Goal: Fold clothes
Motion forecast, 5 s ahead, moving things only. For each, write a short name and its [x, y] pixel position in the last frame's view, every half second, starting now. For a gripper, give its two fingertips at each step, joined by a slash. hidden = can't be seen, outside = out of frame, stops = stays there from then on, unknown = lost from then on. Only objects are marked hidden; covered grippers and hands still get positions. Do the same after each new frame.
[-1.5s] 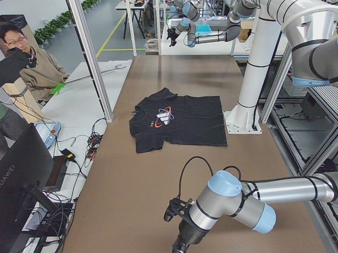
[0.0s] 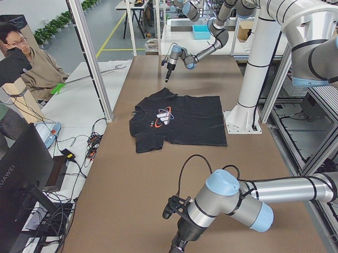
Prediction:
right gripper: [166, 82]/[167, 81] [165, 85]/[166, 83] [164, 88]/[165, 86] [165, 88]/[166, 87] [164, 88]/[165, 87] [164, 87]/[165, 86] [163, 86]/[164, 86] [162, 89]/[163, 89] [161, 95]/[162, 95] [162, 100]/[163, 99] [164, 101]/[165, 99]

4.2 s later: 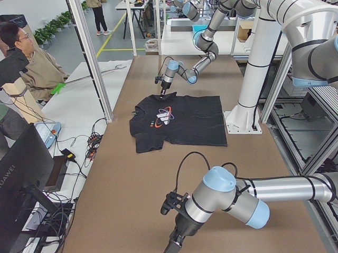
left gripper: outside outside outside [134, 186]/[134, 183] [128, 159]/[127, 156] [133, 157]/[135, 155] [137, 155]/[140, 153] [135, 155]/[137, 154] [133, 154]/[135, 154] [134, 153]/[136, 153] [142, 151]/[144, 151]
right gripper: [161, 98]/[162, 97] [163, 101]/[164, 100] [165, 100]/[166, 99] [167, 98]/[169, 96] [170, 95]/[171, 94] [170, 95]/[171, 94] [170, 95]/[172, 94] [172, 96]/[174, 94] [173, 96]/[176, 95] stops

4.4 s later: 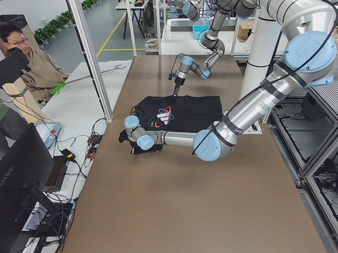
left gripper: [133, 154]/[134, 153] [141, 152]/[142, 151] [149, 149]/[151, 149] [157, 146]/[158, 145] [159, 134]/[160, 134] [161, 126]/[162, 125] [160, 126]/[163, 125] [160, 126]/[163, 125] [163, 127]/[166, 126] [170, 133]/[173, 131] [181, 134]/[185, 132]
right gripper: [174, 96]/[176, 95] [175, 96]/[177, 95] [175, 96]/[177, 95] [175, 96]/[177, 95] [176, 96]/[178, 95] [176, 96]/[178, 95] [177, 96]/[178, 95] [177, 96]/[179, 95] [177, 95]/[179, 94] [177, 95]/[179, 94] [185, 96]/[187, 95]

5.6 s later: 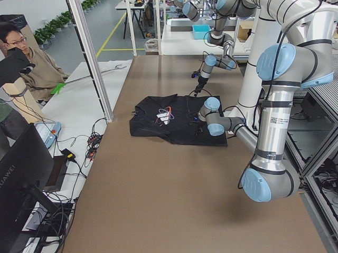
left gripper: [196, 135]/[199, 133] [198, 134]/[201, 131] [200, 133]/[203, 130] [200, 133]/[203, 129] [201, 134]/[203, 131] [206, 137]/[208, 134] [223, 143]/[227, 142] [225, 145]/[228, 144] [226, 147]/[229, 146] [227, 146]/[230, 146] [227, 143]/[229, 143]
right gripper: [194, 96]/[196, 95] [210, 96]/[212, 95] [220, 96]/[222, 96] [220, 96]/[221, 96] [218, 95]/[220, 95] [217, 94]/[219, 94] stops

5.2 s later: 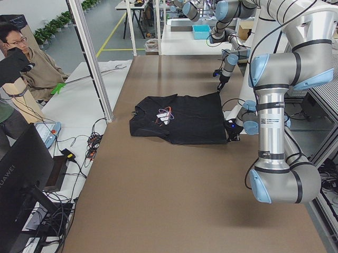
black T-shirt: [178, 118] [176, 117] [173, 117] [169, 116] [165, 116] [163, 116] [161, 117] [160, 117] stops
left gripper: [227, 142]/[229, 142] [214, 132]/[216, 132] [201, 122]/[203, 122] [187, 117]/[188, 117] [171, 120]/[173, 120] [158, 125]/[160, 125] [146, 130]/[148, 130] [138, 138]/[140, 138] [139, 139]/[142, 139] [139, 141]/[144, 140] [139, 141]/[145, 139]
right gripper: [218, 92]/[219, 92] [210, 87]/[211, 86] [202, 81]/[203, 81] [191, 76]/[192, 76] [177, 75]/[179, 75] [166, 80]/[168, 80] [156, 84]/[157, 84] [153, 87]/[154, 87] [160, 88]/[163, 88] [167, 89]/[172, 89] [171, 91]/[177, 91]

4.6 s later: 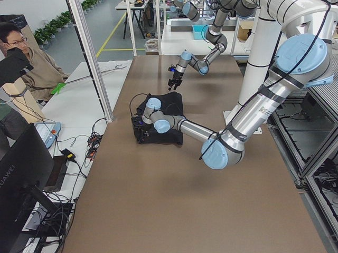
black T-shirt: [160, 119] [160, 119] [160, 119] [161, 119] [163, 119] [166, 120] [181, 117] [186, 116] stops
left gripper: [139, 142]/[145, 140] [139, 141]/[146, 139] [140, 140]/[146, 138] [140, 138]/[147, 137] [140, 136]/[147, 136] [140, 134]/[147, 135] [143, 134]/[149, 134] [146, 132]/[152, 132] [150, 130]/[156, 129] [158, 133]/[164, 132] [168, 138]/[174, 138]
right gripper: [169, 90]/[175, 90] [172, 91]/[177, 92] [175, 93]/[180, 94] [180, 93]/[184, 94] [188, 92]/[190, 93] [195, 91]/[196, 91] [213, 90]/[215, 90] [216, 91]/[219, 90] [212, 93]/[219, 90] [208, 92]/[215, 90] [203, 90]/[210, 88]

